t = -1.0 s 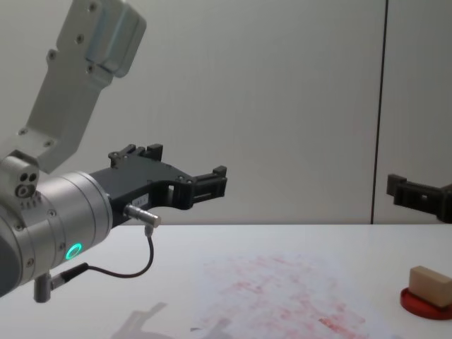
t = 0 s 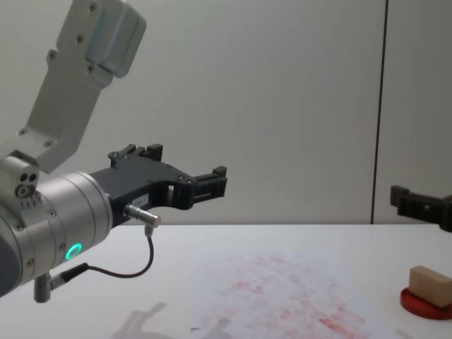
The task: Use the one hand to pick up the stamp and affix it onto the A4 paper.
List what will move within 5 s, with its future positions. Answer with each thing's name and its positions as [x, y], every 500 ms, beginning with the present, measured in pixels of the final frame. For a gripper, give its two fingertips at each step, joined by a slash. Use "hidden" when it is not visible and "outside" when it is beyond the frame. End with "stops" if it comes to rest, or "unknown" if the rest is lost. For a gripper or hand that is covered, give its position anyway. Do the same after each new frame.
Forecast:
wooden stamp block: [432, 287] [432, 287] [432, 287] [432, 287] [432, 287] [432, 286] [418, 265] [377, 253] [353, 271] [349, 291] [349, 297]
right gripper: [395, 195]/[451, 184] [403, 223]/[451, 210] [410, 252]/[451, 237] [411, 268]/[451, 254] [412, 284]/[451, 270] [424, 283]/[443, 276] [414, 262]/[430, 256] [373, 250]/[389, 243] [349, 269]/[364, 261] [344, 288]/[359, 281] [344, 294]/[359, 287]

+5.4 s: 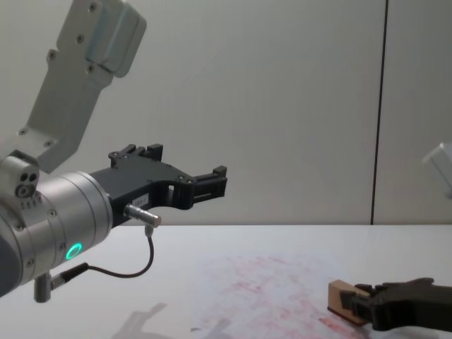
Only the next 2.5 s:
wooden stamp block: [349, 302] [363, 259] [380, 228] [410, 247] [427, 264] [434, 279]
right gripper: [345, 299]/[359, 292] [359, 255]/[374, 249] [377, 224]/[392, 218] [406, 244]/[422, 238] [421, 261]/[438, 255] [427, 277]/[444, 270]

